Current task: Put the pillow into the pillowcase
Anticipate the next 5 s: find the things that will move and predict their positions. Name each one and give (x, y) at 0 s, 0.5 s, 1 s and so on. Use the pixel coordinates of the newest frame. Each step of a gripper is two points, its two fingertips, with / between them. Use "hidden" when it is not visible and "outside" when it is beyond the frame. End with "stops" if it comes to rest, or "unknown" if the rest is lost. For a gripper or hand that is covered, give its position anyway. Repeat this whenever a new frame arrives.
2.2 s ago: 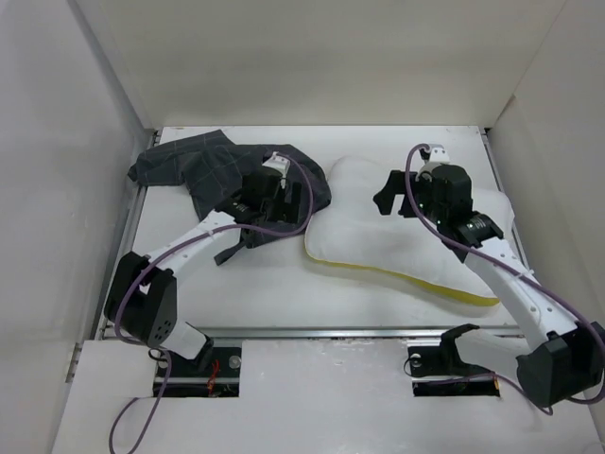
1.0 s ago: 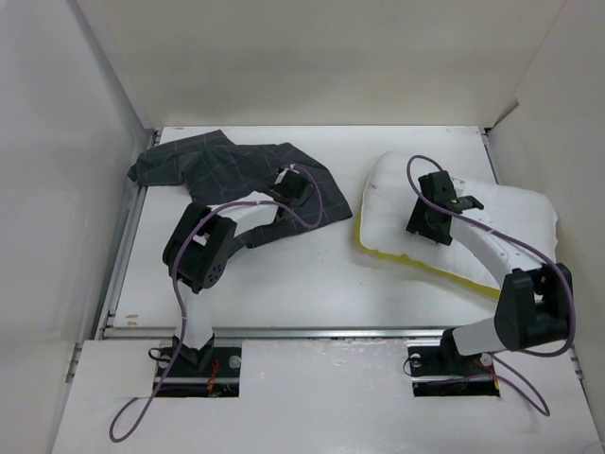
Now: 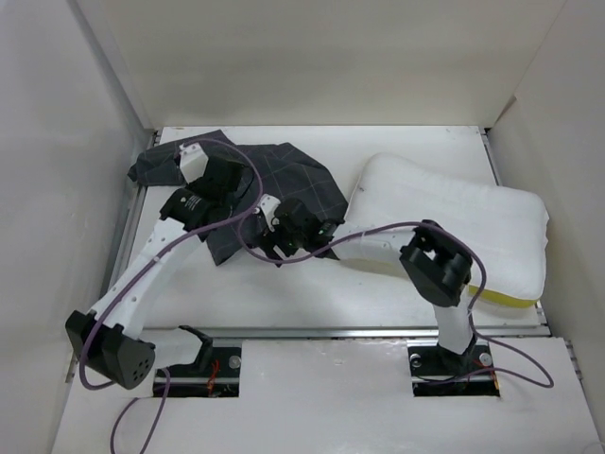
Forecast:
robot's left gripper: (221, 202)/(224, 200) (216, 210)/(220, 207) (210, 211)/(216, 207) (198, 210)/(231, 189) (202, 214)/(235, 195) (227, 207)/(258, 193) (241, 235)/(273, 226) (251, 234)/(282, 223) (264, 204)/(265, 203) (251, 213)/(252, 213) (244, 212)/(245, 211)
robot's right gripper: (267, 255)/(285, 234) (249, 245)/(264, 226) (255, 224)/(255, 224) (256, 228)/(256, 228) (260, 241)/(260, 241) (269, 214)/(269, 214) (278, 193)/(278, 193) (278, 199)/(278, 199) (287, 197)/(287, 197) (305, 239)/(325, 221) (297, 215)/(298, 215)

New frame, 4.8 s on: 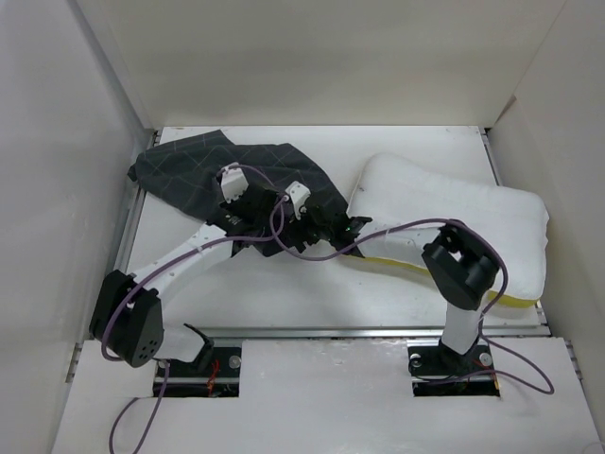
white pillow with yellow edge: (447, 227) (447, 227) (447, 227) (447, 227) (447, 227) (447, 227) (447, 227) (447, 230) (446, 241) (397, 279) (396, 240)
robot's left gripper: (247, 213)/(248, 212) (239, 222)/(240, 222) (269, 225)/(304, 230) (273, 212)/(308, 216) (271, 201)/(305, 209) (307, 199)/(308, 199) (275, 172)/(276, 172) (274, 178)/(275, 178) (276, 171)/(277, 171) (279, 171)/(280, 172) (274, 183)/(275, 183)
robot's right gripper: (291, 237)/(309, 219) (309, 196)/(309, 196) (305, 201)/(305, 201) (314, 203)/(314, 203) (306, 214)/(306, 214) (311, 213)/(311, 213) (355, 190)/(383, 182) (390, 199)/(393, 199) (399, 224)/(399, 224) (351, 271)/(351, 271) (347, 217)/(347, 217)

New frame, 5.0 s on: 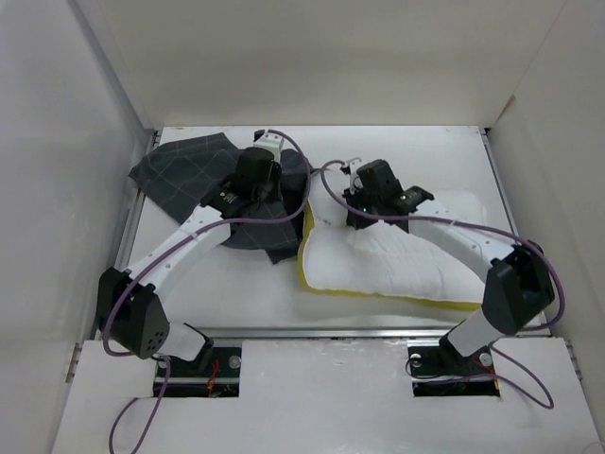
white pillow with yellow edge: (396, 241) (388, 209) (368, 211) (359, 221) (357, 224) (357, 231) (368, 249) (362, 249) (365, 239) (372, 234) (373, 233)
dark checked pillowcase: (233, 193) (227, 193) (217, 197) (211, 203) (210, 205) (213, 205) (222, 205) (219, 199) (223, 185) (227, 181) (227, 181)
robot's left gripper: (274, 183)/(275, 183) (277, 195)/(278, 196) (277, 205)/(288, 206) (246, 199)/(281, 195) (250, 216)/(271, 214) (254, 220)/(255, 219) (264, 175)/(265, 175) (282, 178)/(283, 178) (278, 210)/(297, 211) (243, 227)/(278, 220) (256, 223)/(272, 218)
robot's right gripper: (347, 222)/(347, 222) (336, 184)/(336, 184) (320, 177)/(320, 177) (301, 202)/(325, 204) (304, 173)/(327, 162) (293, 186)/(293, 186) (305, 207)/(305, 207) (291, 225)/(291, 225) (324, 167)/(329, 167) (323, 193)/(348, 182) (304, 258)/(320, 237)

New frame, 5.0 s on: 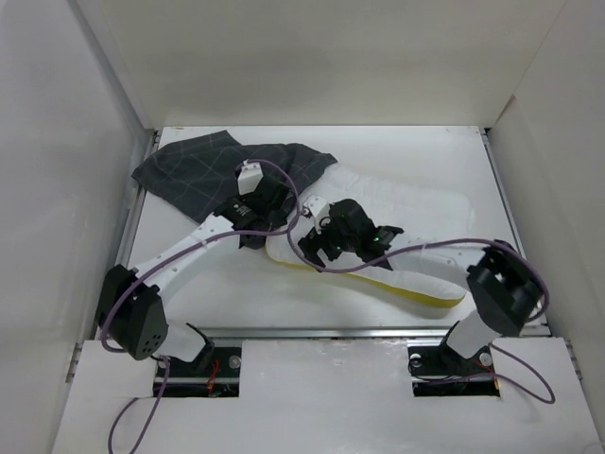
white pillow with yellow edge: (372, 234) (378, 223) (372, 196) (363, 188) (351, 188) (339, 196) (342, 197) (342, 198) (352, 210) (377, 234) (380, 236)
dark checked pillowcase: (227, 181) (226, 179) (217, 180) (211, 182) (204, 187) (201, 195) (206, 196) (208, 197) (213, 195) (239, 179) (251, 180)
robot's left gripper: (253, 224)/(273, 217) (262, 221)/(263, 221) (268, 226)/(269, 226) (273, 228)/(274, 228) (269, 229)/(270, 229) (278, 208)/(295, 209) (252, 188)/(283, 185) (265, 175)/(272, 175) (288, 167)/(291, 168) (340, 178)/(364, 189) (275, 184)/(312, 185)
robot's right gripper: (304, 259)/(321, 236) (323, 219)/(323, 219) (326, 200)/(326, 200) (314, 193)/(314, 193) (312, 190)/(312, 190) (287, 217)/(291, 218) (314, 198)/(333, 196) (308, 182)/(330, 169) (318, 189)/(318, 189) (356, 196)/(356, 197) (353, 194)/(383, 191)

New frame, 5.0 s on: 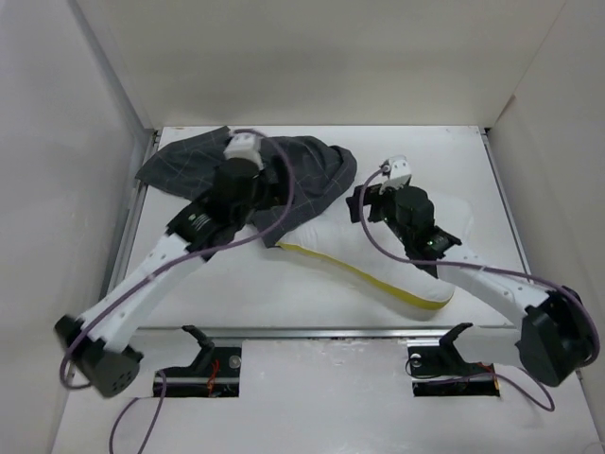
white pillow with yellow edge: (380, 236) (380, 236) (384, 230) (382, 226) (381, 221) (379, 219) (382, 230) (383, 231) (380, 233) (374, 237) (369, 252)
dark checked pillowcase: (251, 181) (252, 180) (253, 176) (252, 173) (250, 170) (250, 173) (255, 180) (257, 182) (257, 182) (268, 184) (279, 195)
robot's left gripper: (257, 187)/(295, 184) (237, 252)/(269, 238) (251, 246)/(281, 234) (268, 223)/(299, 215) (289, 202)/(290, 201) (328, 245)/(328, 245) (313, 254)/(347, 263) (300, 164)/(337, 167) (320, 162)/(335, 167) (342, 153)/(343, 153) (381, 173)/(382, 174)
robot's right gripper: (346, 199)/(376, 190) (306, 250)/(324, 226) (327, 207)/(327, 207) (326, 198)/(326, 198) (327, 195)/(327, 195) (321, 188)/(321, 188) (312, 209)/(338, 207) (382, 166)/(411, 164) (374, 182)/(374, 182) (366, 184)/(366, 184) (358, 184)/(358, 184)

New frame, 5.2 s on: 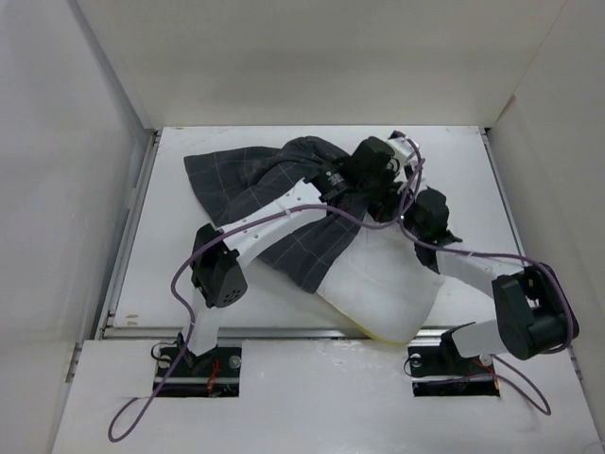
white pillow with yellow edge: (367, 262) (367, 269) (369, 271) (371, 272) (370, 264) (369, 258) (364, 242) (345, 219) (333, 214) (304, 230) (278, 246)
dark checked pillowcase: (284, 203) (283, 205) (283, 203) (284, 201) (283, 195) (282, 190) (277, 185) (244, 203) (238, 190) (240, 175) (241, 163)
robot's left gripper: (383, 189)/(384, 190) (343, 194)/(377, 210) (272, 271)/(306, 269) (276, 297)/(308, 292) (283, 283)/(316, 280) (279, 255)/(293, 252) (308, 253)/(309, 253) (327, 277)/(328, 278) (314, 267)/(348, 280) (276, 211)/(309, 204) (275, 190)/(308, 189)
robot's right gripper: (358, 197)/(358, 197) (376, 186)/(396, 194) (335, 245)/(362, 231) (332, 289)/(350, 276) (336, 252)/(336, 252) (334, 246)/(334, 246) (329, 224)/(329, 224) (322, 203)/(322, 203) (320, 194)/(347, 198) (352, 179)/(372, 181) (307, 264)/(320, 255)

